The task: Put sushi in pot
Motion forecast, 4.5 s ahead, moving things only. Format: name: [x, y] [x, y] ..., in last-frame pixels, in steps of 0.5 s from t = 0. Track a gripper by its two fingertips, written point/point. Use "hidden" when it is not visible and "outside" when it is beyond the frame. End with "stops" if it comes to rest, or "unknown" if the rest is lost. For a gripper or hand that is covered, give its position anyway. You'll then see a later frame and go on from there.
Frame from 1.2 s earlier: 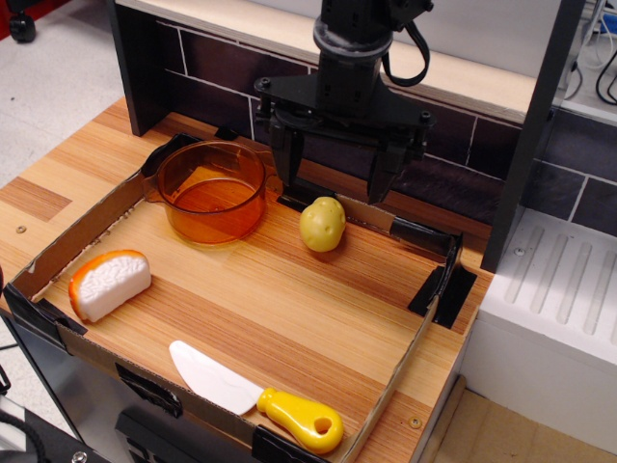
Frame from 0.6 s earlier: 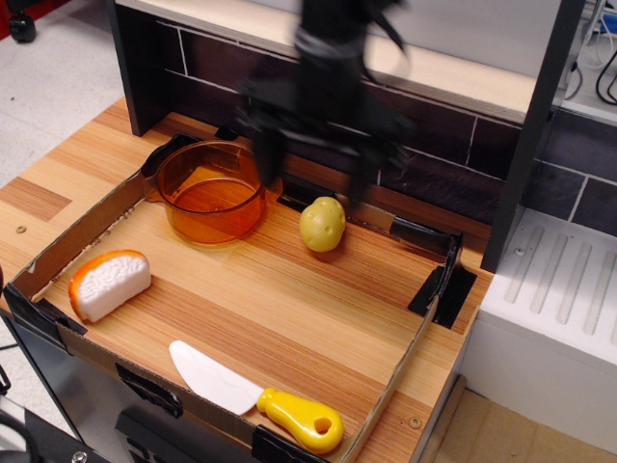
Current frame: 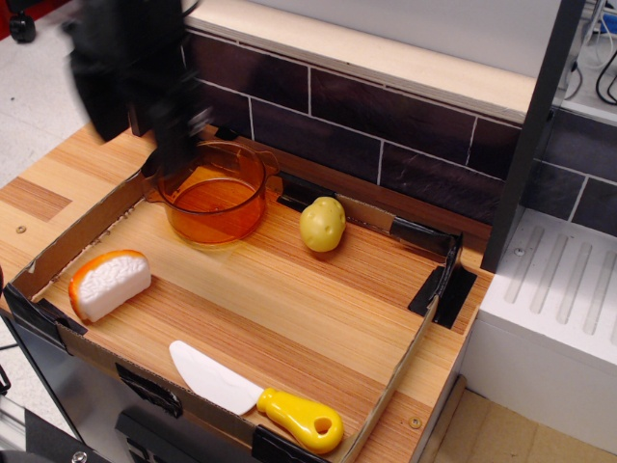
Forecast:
orange and white toy sushi: [110, 285] [110, 284] [108, 284] [107, 283] [112, 252] [169, 162] [214, 156] [212, 176] [218, 185] [222, 187]
black robot gripper: [109, 139]/[174, 174] [77, 197]/[121, 244] [89, 235]/[129, 284] [98, 257]/[131, 292] [105, 238]/[134, 261] [158, 148]/[194, 167] [198, 144]/[238, 161] [195, 165]/[234, 184] [192, 167]/[241, 189] [178, 120]/[241, 145]

